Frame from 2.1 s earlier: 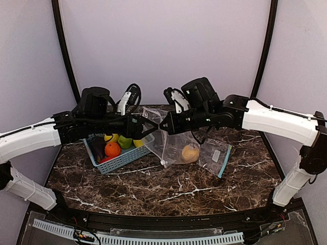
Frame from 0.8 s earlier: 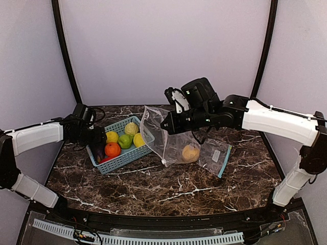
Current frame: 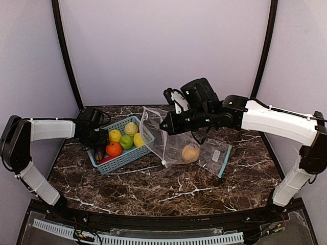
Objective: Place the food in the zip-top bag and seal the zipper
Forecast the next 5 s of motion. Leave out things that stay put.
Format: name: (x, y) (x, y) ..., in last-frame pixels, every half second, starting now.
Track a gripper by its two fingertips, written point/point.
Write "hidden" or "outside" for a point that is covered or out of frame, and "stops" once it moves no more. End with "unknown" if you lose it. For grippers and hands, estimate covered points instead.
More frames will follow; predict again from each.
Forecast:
tan potato: (190, 153) (190, 153) (190, 154) (190, 154) (190, 154) (190, 154) (190, 154) (190, 157) (186, 162) (188, 163) (190, 163)
purple eggplant: (99, 148) (99, 148) (98, 147) (96, 142) (96, 135) (110, 133) (134, 140) (139, 140) (143, 133) (150, 137) (158, 144)
left gripper: (106, 141)/(97, 145) (106, 141)/(96, 145) (105, 140)/(96, 144) (103, 133)/(95, 138) (104, 121)/(101, 127) (118, 118)/(115, 122) (145, 123)/(142, 126) (149, 124)/(146, 128) (148, 114)/(144, 122) (151, 115)/(148, 123) (155, 118)/(153, 125)
right gripper: (159, 125)/(160, 127) (159, 126)/(160, 128) (160, 127)/(160, 129) (160, 129)/(161, 131) (160, 129)/(161, 131) (160, 129)/(161, 131) (159, 129)/(160, 131) (154, 132)/(155, 134) stops

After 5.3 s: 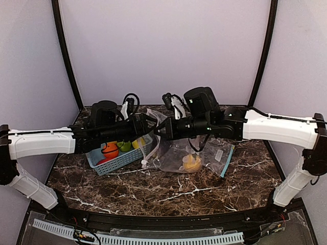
large clear zip-top bag: (170, 145) (171, 143) (172, 142) (172, 142) (172, 142) (172, 142) (172, 142) (170, 143) (165, 143) stops
tan potato: (192, 163) (194, 164) (194, 164) (194, 164) (194, 164) (194, 164) (194, 164) (193, 164) (188, 163) (184, 163) (184, 164)
purple eggplant: (163, 148) (176, 157) (179, 157) (180, 158) (179, 158) (179, 158) (179, 158) (178, 158) (174, 158) (170, 158) (168, 158)
orange: (110, 151) (110, 151) (110, 151) (110, 151) (110, 151) (110, 151) (108, 147) (114, 135) (131, 125) (144, 130) (148, 143)
left gripper: (157, 120)/(155, 126) (147, 121)/(146, 125) (128, 127)/(127, 131) (117, 135)/(116, 140) (117, 143)/(113, 149) (116, 146)/(112, 152) (114, 142)/(110, 150) (119, 133)/(117, 138) (136, 125)/(135, 128) (149, 125)/(148, 129) (153, 132)/(151, 136)
right gripper: (154, 130)/(154, 132) (156, 128)/(157, 130) (160, 127)/(160, 129) (161, 127)/(161, 129) (160, 128)/(160, 131) (159, 129)/(160, 131) (159, 129)/(160, 131) (158, 129)/(158, 131) (154, 130)/(154, 132) (151, 130)/(151, 133) (150, 129)/(151, 131)

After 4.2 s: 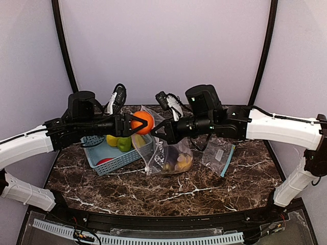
orange: (142, 122) (146, 135) (150, 146) (155, 151) (157, 150) stops
green pear: (124, 144) (124, 144) (124, 144) (124, 144) (124, 144) (124, 144) (124, 144) (124, 144) (122, 140) (116, 122) (127, 124)
left gripper: (147, 122)/(146, 125) (151, 128)/(149, 132) (148, 131)/(147, 135) (137, 127)/(137, 130) (124, 130)/(122, 134) (124, 136)/(121, 141) (129, 140)/(125, 146) (129, 140)/(124, 146) (127, 137)/(123, 143) (121, 123)/(120, 126) (130, 126)/(129, 130)
right gripper: (151, 131)/(151, 133) (150, 130)/(151, 132) (150, 129)/(151, 131) (151, 128)/(151, 130) (153, 127)/(154, 129) stops

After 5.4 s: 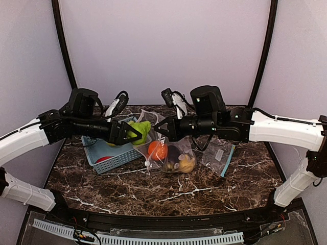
green pear: (138, 132) (146, 132) (156, 147) (168, 160) (168, 160) (169, 160) (169, 160) (169, 160) (169, 160) (171, 162) (171, 163)
round yellow lemon: (113, 138) (113, 138) (113, 138) (113, 138) (113, 138) (113, 138) (113, 138) (112, 137) (106, 128) (119, 131) (136, 136)
left gripper: (142, 135)/(141, 138) (152, 131)/(151, 136) (141, 127)/(139, 132) (119, 122)/(118, 126) (118, 130)/(115, 136) (119, 134)/(114, 139) (119, 134)/(114, 140) (117, 133)/(113, 139) (110, 126)/(109, 129) (121, 130)/(120, 134) (140, 136)/(139, 139)

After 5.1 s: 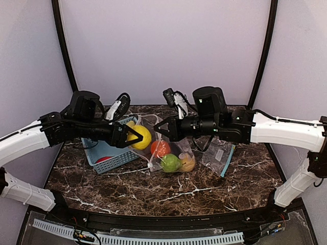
round yellow lemon: (139, 137) (148, 136) (153, 153) (156, 156) (157, 158) (158, 160) stops
left gripper: (143, 137)/(142, 140) (154, 135)/(152, 139) (155, 136)/(154, 139) (144, 131)/(143, 134) (131, 124)/(129, 127) (123, 125)/(121, 128) (128, 127)/(126, 132) (133, 127)/(130, 132) (134, 127)/(131, 132) (135, 127)/(131, 132) (132, 125)/(129, 130)

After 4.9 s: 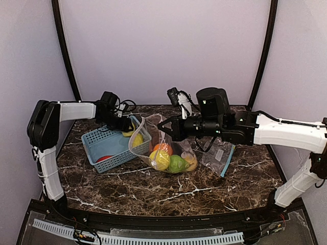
large clear zip-top bag: (162, 146) (162, 146) (162, 146) (162, 146) (165, 146) (165, 146) (164, 146) (164, 146) (168, 144) (170, 133) (170, 135)
tan potato: (188, 162) (188, 162) (188, 162) (188, 162) (189, 162) (189, 162) (190, 162) (190, 162) (191, 161) (171, 166) (169, 167)
purple eggplant: (174, 155) (174, 155) (174, 155) (174, 155) (175, 155) (175, 155) (176, 155) (176, 155) (178, 153) (163, 153) (161, 154)
orange: (162, 151) (162, 151) (162, 151) (163, 152) (163, 152) (164, 152) (164, 152) (165, 152) (168, 150) (172, 143) (173, 144)
green pear: (176, 164) (176, 164) (176, 164) (176, 164) (177, 164) (177, 164) (179, 164) (180, 164) (182, 162) (172, 155) (174, 153)
round yellow lemon: (159, 160) (160, 160) (160, 160) (160, 160) (160, 160) (160, 160) (162, 161) (163, 161) (165, 158) (163, 143) (161, 145)
wrinkled pale yellow vegetable: (128, 129) (121, 117) (129, 130) (142, 137) (151, 136) (150, 144) (147, 150) (147, 149) (154, 144) (166, 131) (165, 137)
left gripper: (133, 126)/(130, 131) (125, 117)/(124, 121) (130, 132)/(129, 135) (144, 138)/(143, 141) (156, 137)/(155, 140) (159, 134)/(158, 138) (143, 132)/(142, 135) (134, 147)/(133, 150) (143, 143)/(143, 145) (157, 112)/(157, 114) (162, 116)/(161, 118)
right gripper: (157, 125)/(158, 127) (157, 125)/(158, 127) (157, 125)/(158, 127) (157, 125)/(158, 127) (157, 126)/(158, 128) (157, 126)/(158, 128) (158, 126)/(159, 128) (159, 125)/(159, 127) (164, 122)/(165, 124) (187, 106)/(188, 108) (186, 112)/(186, 114)

